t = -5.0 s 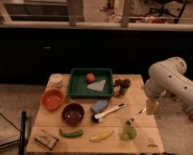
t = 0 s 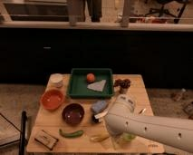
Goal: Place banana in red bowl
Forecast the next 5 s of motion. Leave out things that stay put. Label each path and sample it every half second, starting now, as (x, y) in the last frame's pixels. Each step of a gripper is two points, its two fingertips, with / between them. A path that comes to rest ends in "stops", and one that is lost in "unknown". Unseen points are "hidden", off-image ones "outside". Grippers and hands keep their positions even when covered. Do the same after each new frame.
robot's right gripper: (118, 148)/(108, 122) (115, 153)/(106, 127) (113, 153)/(105, 129) outside/(105, 130) outside/(104, 132) outside/(104, 133) outside/(103, 132) (107, 153)/(100, 130) (106, 152)/(98, 129) (106, 145)/(102, 133) (107, 139)/(107, 138)

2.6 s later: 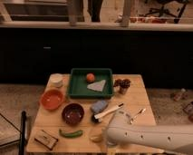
yellow banana: (102, 137) (102, 137) (102, 137) (102, 137) (103, 137) (104, 138) (102, 136) (101, 135) (100, 132) (99, 130) (98, 127)
robot's right gripper: outside/(104, 133) outside/(102, 131) (107, 153)/(99, 130) (106, 152)/(99, 129) (106, 143)/(103, 135) (107, 139)/(106, 137) (106, 138)/(106, 136) (106, 135)/(106, 134) (107, 131)/(106, 129) (106, 128)/(105, 127) (105, 125)/(105, 124)

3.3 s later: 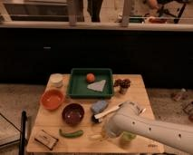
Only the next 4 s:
yellow banana: (102, 136) (101, 133) (100, 131) (99, 128) (98, 126) (96, 124) (95, 121) (94, 119) (93, 116)
robot's right gripper: (106, 137)/(106, 135) (107, 132)/(106, 131) (107, 129)/(106, 127) (106, 126)/(105, 125) (105, 124)/(104, 123) (104, 123)/(104, 121) (102, 121)/(102, 119) (100, 119)/(99, 118) (98, 117)/(97, 116)

